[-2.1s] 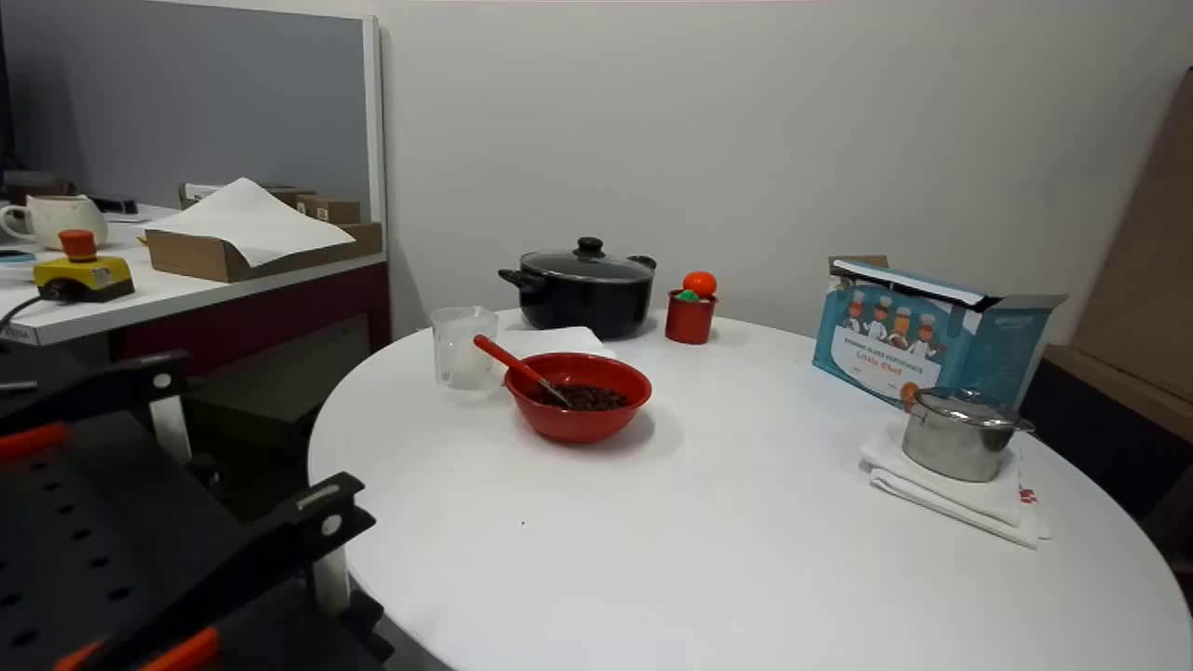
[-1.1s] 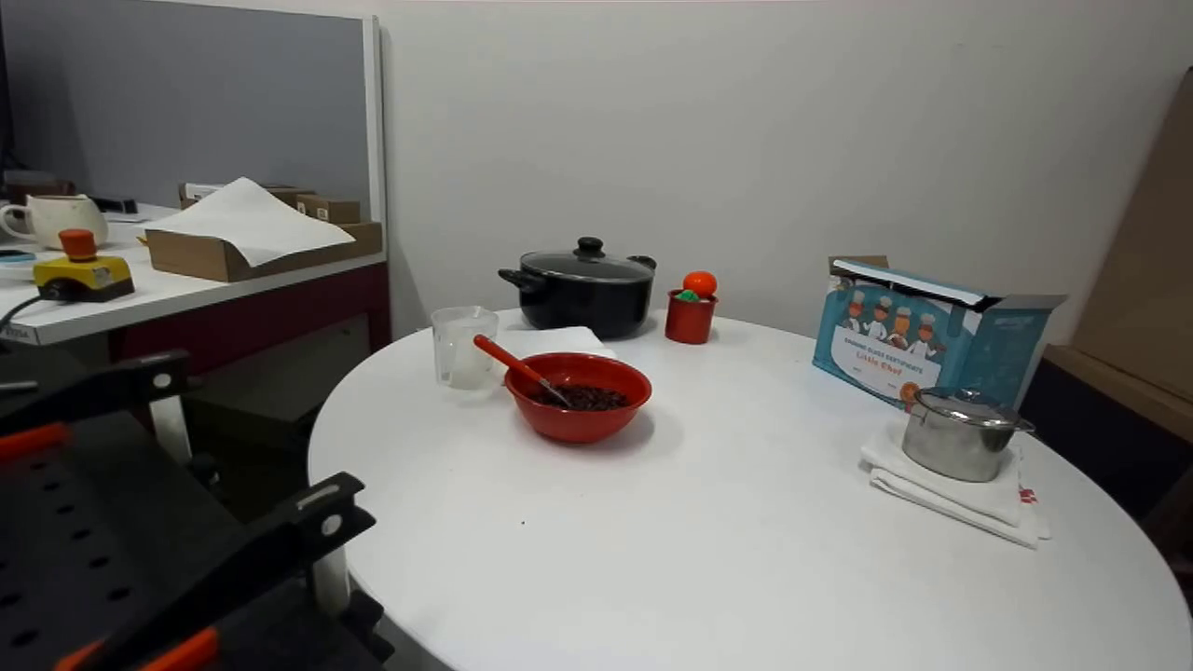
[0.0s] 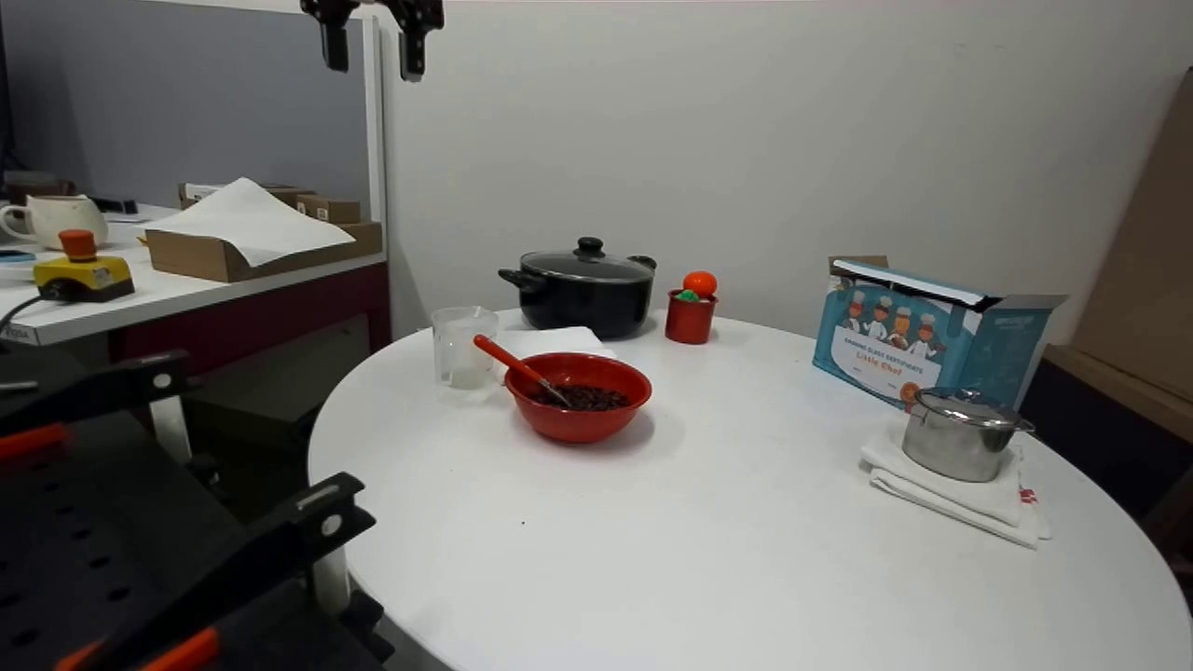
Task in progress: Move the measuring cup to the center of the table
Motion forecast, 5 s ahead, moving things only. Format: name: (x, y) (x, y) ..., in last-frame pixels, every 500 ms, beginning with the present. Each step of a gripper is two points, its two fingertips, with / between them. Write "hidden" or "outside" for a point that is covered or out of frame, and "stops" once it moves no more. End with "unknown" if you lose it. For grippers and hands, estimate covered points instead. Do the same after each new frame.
clear plastic measuring cup: (464, 347) (464, 347) (464, 347) (463, 347) (455, 348) (447, 348) (450, 340) (480, 305) (532, 218) (564, 142) (604, 106)
gripper: (410, 83)/(342, 73) (438, 178)/(374, 166) (456, 242)/(397, 228) (457, 291)/(399, 275) (455, 323)/(397, 308) (434, 347)/(398, 338) (428, 338)/(424, 337) (461, 304)/(457, 303) (511, 212)/(506, 211) (534, 133)/(528, 132) (583, 72)/(576, 69)

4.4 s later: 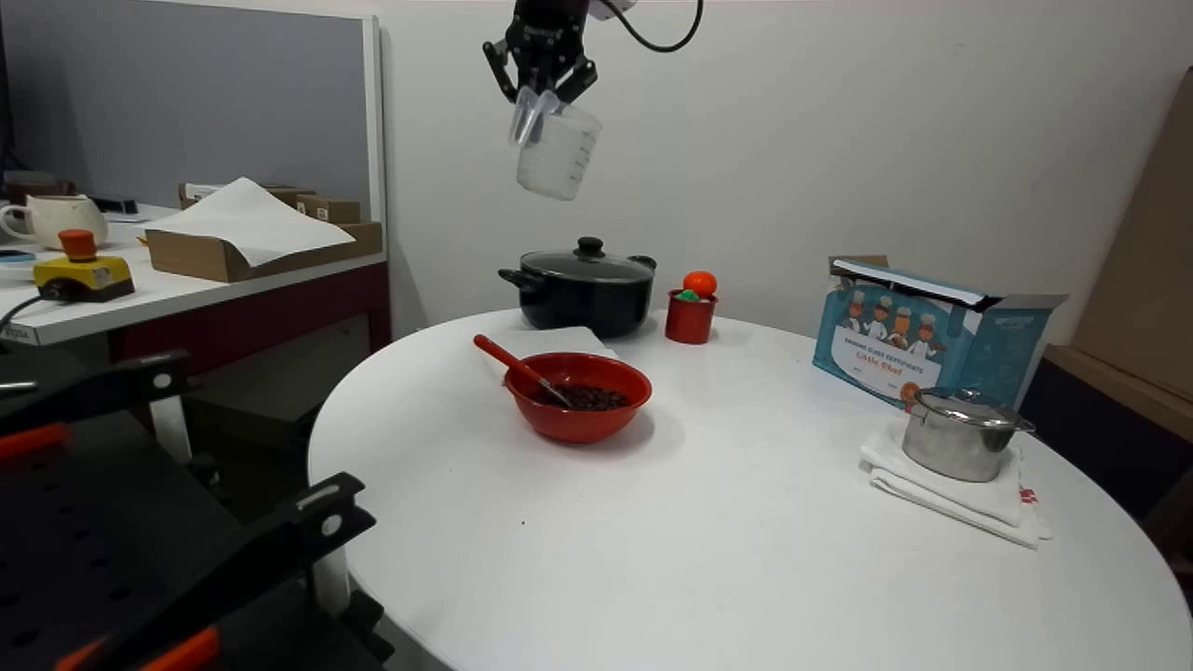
clear plastic measuring cup: (555, 149) (596, 113) (637, 77) (676, 44) (695, 60) (731, 111) (741, 221) (786, 285) (778, 330) (763, 365) (724, 391)
gripper: (526, 148)/(520, 146) (573, 83)/(566, 81) (624, 26)/(617, 22) (646, 12)/(639, 9) (651, 34)/(645, 32) (707, 114)/(702, 114) (711, 228)/(707, 228) (762, 283)/(758, 284) (752, 327)/(747, 327) (741, 364)/(736, 365) (694, 393)/(690, 395)

